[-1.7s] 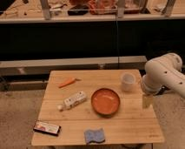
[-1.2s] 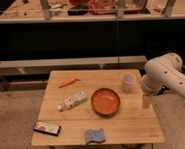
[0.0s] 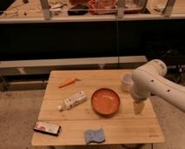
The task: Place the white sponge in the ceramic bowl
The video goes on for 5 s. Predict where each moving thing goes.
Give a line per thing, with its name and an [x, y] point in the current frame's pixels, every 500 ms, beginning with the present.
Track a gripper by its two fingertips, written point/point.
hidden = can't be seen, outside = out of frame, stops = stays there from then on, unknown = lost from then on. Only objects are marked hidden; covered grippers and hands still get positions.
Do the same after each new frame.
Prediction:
robot's right gripper: [135, 114]/[128, 93] [130, 118]/[120, 97] [125, 120]/[113, 99] [120, 121]/[106, 102] [116, 123]/[102, 105] [115, 127]/[99, 110] [114, 130]/[97, 114] [113, 131]/[95, 117] [113, 132]/[93, 119] [111, 134]/[91, 122] [109, 134]/[89, 124]

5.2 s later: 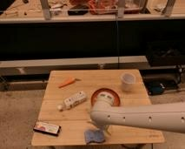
blue-gray sponge: [95, 136] [95, 136] [95, 136] [95, 136] [95, 136] [95, 136] [94, 137] [93, 139] [91, 138] [90, 137] [89, 136]
robot's right gripper: [109, 135]/[89, 125] [108, 135]/[88, 127] [108, 136]/[88, 128] [108, 136]/[88, 129] [107, 137]/[87, 130] [107, 137]/[87, 131] [104, 137]/[90, 133] [98, 136]/[95, 135] [96, 135]/[94, 134] [96, 133]/[95, 132] [95, 132]/[94, 131]

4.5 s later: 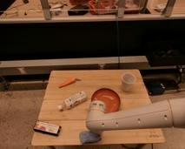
blue-gray sponge: [90, 137] [89, 136] [87, 135] [86, 133] [84, 131] [83, 129] [84, 127] [86, 123] [88, 120] [89, 117] [90, 115]
robot's right gripper: [96, 133]/[95, 132] [95, 132]/[94, 131] [93, 130]/[91, 130] [91, 129]/[90, 128] [90, 127]/[89, 127] [90, 125]/[88, 124] [93, 124]/[86, 121] [93, 119]/[91, 119] [95, 116]/[94, 115] [96, 114]/[95, 114] [97, 112]/[96, 112]

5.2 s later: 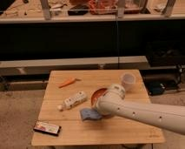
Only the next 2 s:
blue-gray sponge: [91, 114] [94, 110] [97, 107] [99, 105] [101, 103]
robot's right gripper: [97, 111]/[96, 111] [99, 108]/[98, 108] [103, 105]/[102, 105] [107, 102]/[106, 102] [108, 102]/[107, 100]

